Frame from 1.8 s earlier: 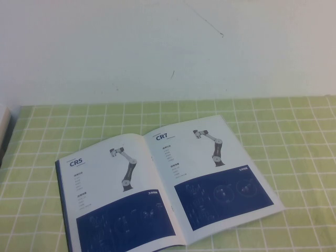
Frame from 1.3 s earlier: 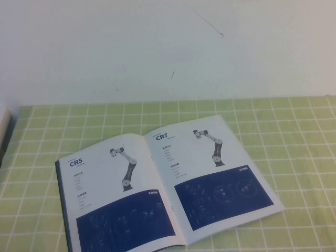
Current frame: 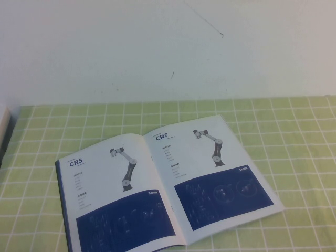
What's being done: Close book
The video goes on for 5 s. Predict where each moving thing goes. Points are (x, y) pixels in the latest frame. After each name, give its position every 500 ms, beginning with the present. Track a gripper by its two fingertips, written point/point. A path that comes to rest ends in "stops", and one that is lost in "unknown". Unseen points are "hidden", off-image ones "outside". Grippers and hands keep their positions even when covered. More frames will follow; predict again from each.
blue robot catalog book: (164, 188) (164, 188) (164, 188) (164, 188) (164, 188) (164, 188) (164, 188) (164, 188) (164, 188) (165, 188) (181, 185)
left gripper: outside outside outside outside (55, 209)/(35, 222) (66, 200)/(49, 214) (79, 191)/(62, 209) (81, 191)/(64, 211) (80, 192)/(64, 213) (84, 189)/(69, 212) (129, 171)/(115, 189)
right gripper: outside outside outside outside (301, 138)/(320, 163) (252, 158)/(263, 179) (218, 179)/(223, 194) (217, 182)/(223, 195) (217, 182)/(223, 195) (217, 182)/(222, 195) (213, 180)/(218, 193)

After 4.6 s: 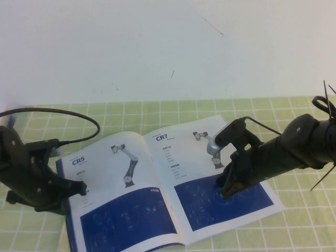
blue robot catalog book: (165, 187) (186, 184) (201, 181) (195, 182) (201, 182) (208, 181) (220, 179) (227, 176) (232, 180) (238, 186) (239, 187)
left gripper: (86, 188)/(70, 211) (140, 167)/(127, 184) (182, 151)/(169, 162) (160, 158)/(143, 165) (154, 163)/(138, 174) (148, 168)/(132, 183) (178, 154)/(164, 162) (209, 139)/(194, 142) (229, 139)/(211, 142) (209, 118)/(195, 132) (140, 129)/(133, 169)
right gripper: (217, 182)/(222, 195) (212, 180)/(217, 192) (217, 175)/(222, 185) (257, 178)/(260, 185) (255, 185)/(259, 191) (254, 191)/(258, 197) (252, 193)/(257, 199) (288, 160)/(294, 167) outside outside outside

